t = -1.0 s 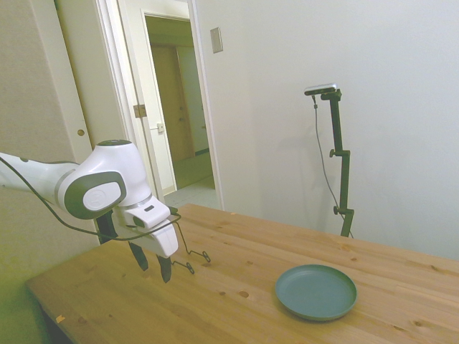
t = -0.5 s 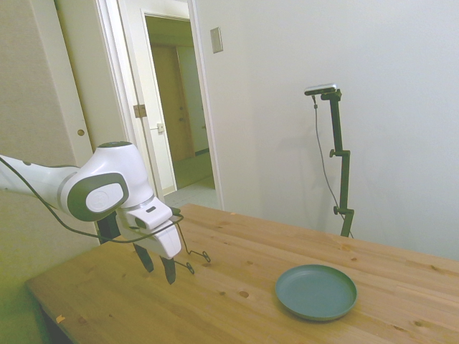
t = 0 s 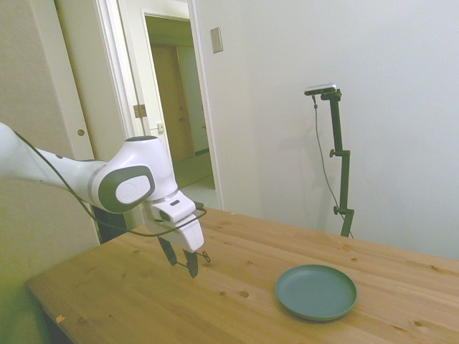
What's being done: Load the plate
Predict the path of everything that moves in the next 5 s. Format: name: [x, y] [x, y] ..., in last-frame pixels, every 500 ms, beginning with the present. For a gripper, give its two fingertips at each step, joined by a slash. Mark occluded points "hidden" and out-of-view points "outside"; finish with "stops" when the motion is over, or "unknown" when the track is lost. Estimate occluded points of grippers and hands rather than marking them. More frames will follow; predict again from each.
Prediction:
teal round plate: [316, 292] [316, 292] [316, 292] [316, 292] [316, 292] [316, 292] [316, 292] [316, 292] [296, 289] [275, 281] [245, 253]
gripper: [195, 271]/[177, 261] [230, 259]/[212, 249] [272, 259]/[252, 252] [284, 270]/[264, 268] [295, 279]/[275, 277] [300, 282]/[279, 280] [295, 283]/[278, 280] [285, 282]/[278, 280] [278, 277]/[277, 277] [252, 255]/[252, 255] [231, 208]/[231, 208]

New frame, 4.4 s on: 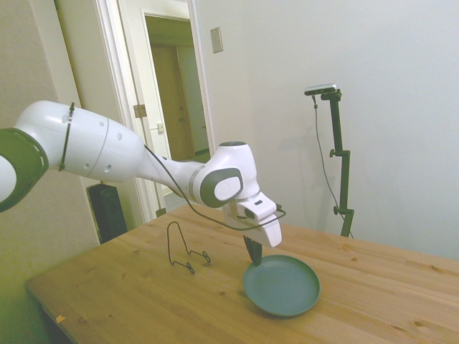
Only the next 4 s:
teal round plate: [281, 286] [251, 259] [220, 232] [190, 204] [182, 213] [181, 219] [181, 226] [181, 230] [182, 233]
gripper: [256, 261]/[256, 261] [236, 218]/[236, 218] [208, 183]/[208, 183] [179, 173]/[179, 173] [172, 182]/[172, 182] [172, 190]/[172, 190] [170, 199]/[170, 199] [168, 202]/[168, 202] [172, 206]/[172, 206]

